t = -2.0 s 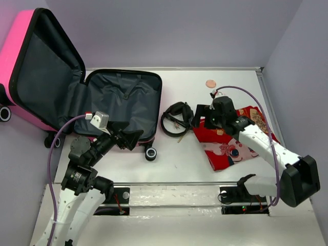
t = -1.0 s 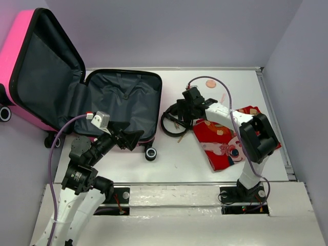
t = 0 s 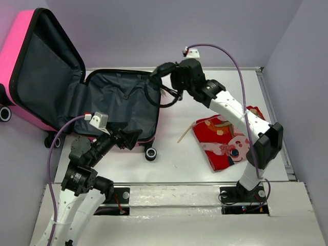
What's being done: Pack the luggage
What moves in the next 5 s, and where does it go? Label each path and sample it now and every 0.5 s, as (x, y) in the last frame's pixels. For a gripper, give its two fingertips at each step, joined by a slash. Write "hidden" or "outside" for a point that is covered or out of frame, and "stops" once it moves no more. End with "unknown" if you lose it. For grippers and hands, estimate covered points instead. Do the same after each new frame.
black headphones: (164, 85) (129, 102) (127, 114) stops
thin wooden-handled brush: (186, 132) (186, 132) (186, 132) (186, 132) (185, 130) (182, 121) (150, 109) (110, 118) (97, 121) stops
robot's right gripper: (175, 80)/(183, 79) (132, 101)/(140, 99) (160, 97)/(164, 96) (185, 136)/(194, 136) (180, 134)/(186, 134) (184, 131)/(184, 131) (133, 91)/(146, 88) (198, 75)/(210, 78) (203, 81)/(215, 83) (211, 83)/(220, 84) (214, 86)/(215, 86)

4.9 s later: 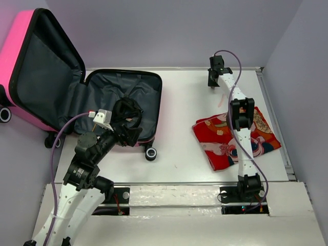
round peach powder puff: (212, 84) hidden (119, 111) hidden hidden hidden hidden (102, 119) stops
small pink spatula: (222, 100) (222, 100) (222, 100) (222, 100) (222, 100) (218, 98) (203, 94) (167, 91) (151, 93) stops
red cartoon-print towel: (236, 138) (236, 138) (236, 138) (236, 138) (236, 138) (236, 138) (236, 138) (236, 138) (236, 138) (217, 125) (207, 118)
robot's left gripper: (127, 124)/(142, 128) (127, 124)/(142, 128) (127, 124)/(141, 128) (128, 125)/(142, 131) (129, 126)/(143, 131) (129, 126)/(143, 131) (128, 126)/(143, 131) (127, 125)/(141, 130) (129, 127)/(144, 133) (133, 127)/(147, 132) (143, 126)/(156, 130)
robot's right gripper: (214, 86)/(216, 86) (212, 92)/(212, 92) (140, 86)/(153, 80) (210, 94)/(222, 96) (217, 102)/(225, 104) (221, 101)/(221, 101) (197, 91)/(197, 91) (148, 95)/(161, 93) (210, 132)/(218, 134) (192, 119)/(198, 122) (195, 107)/(208, 113)

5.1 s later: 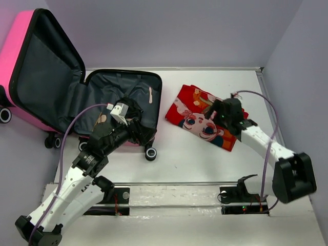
red cartoon-print towel: (206, 117) (209, 117) (212, 116) (218, 117) (220, 118) (221, 118) (223, 119) (187, 79) (110, 109) (117, 111) (118, 111)
robot's left gripper: (143, 125)/(156, 129) (146, 123)/(159, 127) (156, 127)/(168, 132) (176, 110)/(192, 114) (184, 100)/(199, 103) (194, 109)/(206, 112) (203, 112)/(204, 113) (170, 63)/(171, 63) (81, 79)/(97, 70) (42, 121)/(60, 104) (38, 136)/(53, 119)
robot's right gripper: (207, 114)/(220, 121) (227, 129)/(239, 140) (241, 128)/(242, 129) (250, 127)/(252, 128) (246, 125)/(247, 126) (245, 123)/(246, 124) (242, 120)/(243, 121) (204, 91)/(205, 92) (127, 98)/(137, 97) (134, 101)/(148, 98) (146, 101)/(160, 95)

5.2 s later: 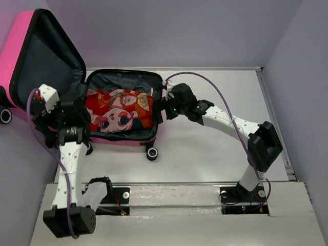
pink suitcase: (79, 87) (80, 87) (102, 91) (130, 101) (148, 109) (149, 112) (149, 112) (148, 111) (153, 109) (162, 105) (168, 103)
red cartoon-print towel: (118, 111) (118, 111) (125, 109) (126, 109) hidden hidden hidden hidden hidden hidden hidden
robot's left gripper: (36, 127)/(49, 111) (36, 117)/(37, 116) (82, 107)/(82, 107) (143, 120)/(158, 124) (155, 82)/(178, 85) (109, 33)/(127, 27) (107, 59)/(120, 54) (122, 73)/(131, 69) (95, 96)/(106, 91) (110, 126)/(123, 123) (123, 120)/(135, 119)
robot's right gripper: (152, 118)/(165, 111) (153, 119)/(164, 116) (160, 113)/(162, 113) (175, 113)/(177, 113) (192, 108)/(205, 109) (174, 107)/(174, 107) (171, 154)/(171, 154) (179, 136)/(179, 136) (189, 111)/(189, 111) (177, 65)/(190, 67) (185, 73)/(186, 72)

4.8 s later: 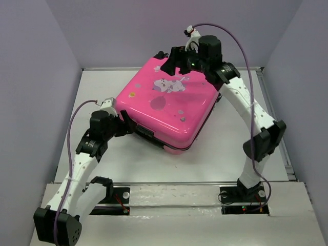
pink suitcase: (168, 103) (168, 103) (168, 103) (168, 103) (168, 103) (169, 102) (172, 99) stops
robot's left gripper: (124, 126)/(136, 124) (130, 125)/(134, 125) (150, 146)/(152, 147) (162, 150)/(165, 151) (166, 146)/(170, 147) (171, 143)/(177, 144) (174, 139)/(181, 140) (148, 98)/(160, 98) (109, 77)/(121, 69) (119, 84)/(128, 76) (121, 85)/(131, 79)
robot's right gripper: (164, 66)/(176, 63) (196, 134)/(196, 134) (192, 140)/(196, 138) (189, 141)/(192, 139) (190, 140)/(191, 140) (189, 149)/(189, 149) (178, 150)/(178, 150) (161, 141)/(161, 141) (166, 143)/(166, 143) (161, 141)/(161, 141) (142, 132)/(142, 132)

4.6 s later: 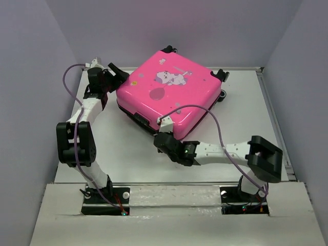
pink suitcase: (170, 95) (172, 97) (173, 100) (175, 101) (173, 100) (172, 98) (171, 97) stops
robot's left gripper: (121, 83)/(130, 76) (118, 85)/(129, 80) (121, 90)/(131, 85) (131, 94)/(142, 90) (133, 110)/(145, 106) (148, 126)/(160, 125) (145, 109)/(159, 109) (138, 123)/(150, 122) (141, 137)/(149, 135) (146, 138)/(152, 137) (149, 137)/(154, 135)
robot's right gripper: (157, 139)/(157, 139) (138, 133)/(138, 133) (150, 142)/(164, 132) (217, 102)/(231, 109) (205, 85)/(214, 89) (192, 63)/(202, 65) (202, 94)/(202, 94) (203, 129)/(205, 128) (199, 126)/(203, 124) (198, 123)/(199, 123) (187, 133)/(187, 133)

